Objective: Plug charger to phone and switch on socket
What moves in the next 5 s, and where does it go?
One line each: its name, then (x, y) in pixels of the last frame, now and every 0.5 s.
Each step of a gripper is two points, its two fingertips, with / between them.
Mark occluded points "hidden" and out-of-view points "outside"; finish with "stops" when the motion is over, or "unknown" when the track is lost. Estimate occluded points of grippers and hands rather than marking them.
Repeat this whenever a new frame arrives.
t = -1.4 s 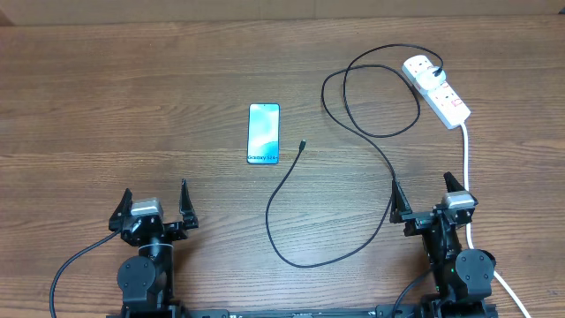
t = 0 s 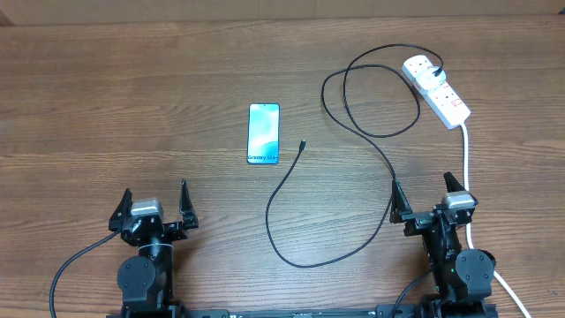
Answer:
robot's left gripper: (130, 189)/(179, 183) (130, 189)/(179, 183) (130, 189)/(179, 183) (130, 189)/(179, 183) (134, 184)/(184, 181) (156, 171)/(211, 188) (173, 172)/(223, 195) (125, 176)/(188, 185) (123, 111)/(191, 130) (178, 71)/(223, 80) (190, 84)/(242, 80)

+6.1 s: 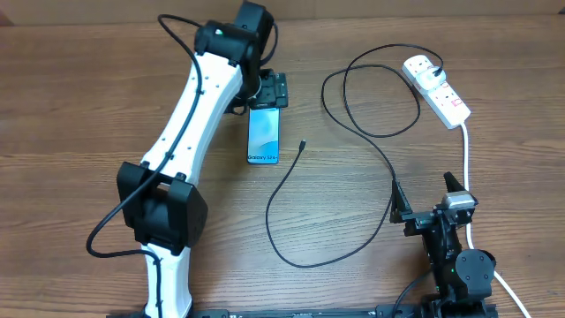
robot's left gripper: (237, 108)/(280, 103) (234, 105)/(277, 99) (243, 118)/(283, 112) (247, 125)/(286, 123) (246, 135)/(284, 134) (246, 135)/(284, 135) stops

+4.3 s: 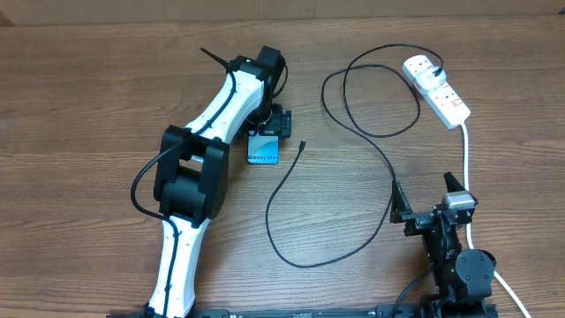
robot's left gripper: (244, 136)/(281, 136) (244, 136)/(280, 136) (244, 136)/(279, 136) (244, 136)/(278, 136) (246, 136)/(277, 136) (246, 136)/(277, 136) (247, 135)/(277, 135) (248, 135)/(276, 135) (248, 135)/(276, 134) (252, 136)/(277, 130) (266, 139)/(285, 125)

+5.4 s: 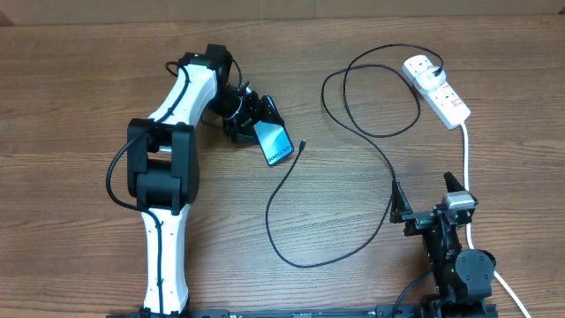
blue-screen smartphone: (270, 131) (272, 138) (268, 138) (263, 139) (260, 140) stops
robot's left gripper: (260, 139)/(279, 125) (256, 142)/(281, 136) (241, 141)/(271, 140) (235, 142)/(272, 139) (238, 144)/(274, 139) (241, 143)/(271, 139) (243, 143)/(270, 139) (243, 143)/(270, 139) (244, 143)/(270, 139) (243, 145)/(268, 137) (249, 148)/(272, 136)

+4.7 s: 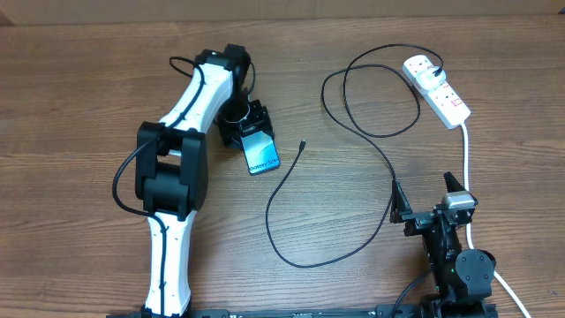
robot's left gripper: (245, 147)/(269, 137) (251, 148)/(274, 136) (240, 144)/(265, 135) (232, 139)/(270, 134) (239, 138)/(275, 132) (233, 133)/(272, 126) (235, 136)/(272, 129) stops

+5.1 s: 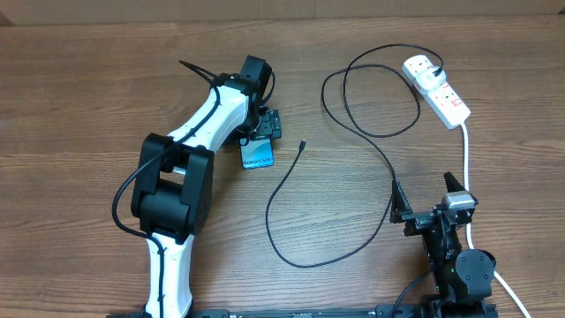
blue-screen smartphone: (255, 138) (254, 138) (253, 139) (251, 138) (250, 138) (260, 131) (261, 115) (266, 102) (267, 96) (267, 92) (267, 87)
robot's left gripper: (234, 139)/(270, 133) (235, 139)/(266, 134) (236, 139)/(264, 135) (237, 144)/(264, 140) (237, 143)/(262, 136) (250, 136)/(272, 124) (252, 123)/(266, 102) (261, 112)/(268, 87) (266, 104)/(268, 77) (266, 103)/(268, 74) (267, 100)/(268, 71)
robot's right gripper: (397, 181)/(445, 174) (397, 181)/(445, 174) (397, 181)/(445, 174) (397, 181)/(445, 174) (397, 181)/(445, 174) (397, 181)/(445, 174) (401, 179)/(449, 174) (399, 176)/(449, 166) (398, 173)/(447, 156) (356, 131)/(386, 122) (277, 112)/(322, 105)

